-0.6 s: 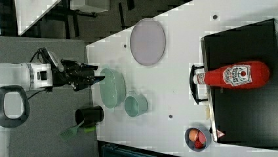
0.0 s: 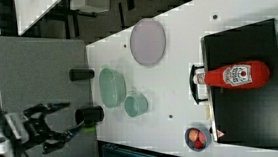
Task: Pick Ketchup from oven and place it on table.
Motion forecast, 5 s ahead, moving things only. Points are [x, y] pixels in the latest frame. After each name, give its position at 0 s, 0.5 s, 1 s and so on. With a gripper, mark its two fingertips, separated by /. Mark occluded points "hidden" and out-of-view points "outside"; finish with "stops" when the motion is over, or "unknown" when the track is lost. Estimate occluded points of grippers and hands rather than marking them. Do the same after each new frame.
red plush ketchup bottle: [235, 75] [235, 75] [235, 75] [236, 76] [238, 77] [236, 76] [236, 75] [236, 72] [187, 68] [128, 62] [156, 69]
black robot gripper: [70, 104]/[83, 126] [117, 96]/[127, 122] [164, 89]/[172, 117] [205, 81]/[210, 111] [233, 74]/[237, 101] [235, 70]/[238, 93] [234, 66]/[235, 88] [230, 61]/[230, 85] [178, 60]/[182, 80] [116, 59]/[125, 72] [132, 69]/[140, 81]

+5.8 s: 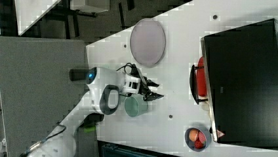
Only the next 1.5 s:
black robot gripper: [159, 85]/[164, 96] [139, 78]/[145, 91] [118, 70]/[126, 86] [106, 65]/[116, 83]

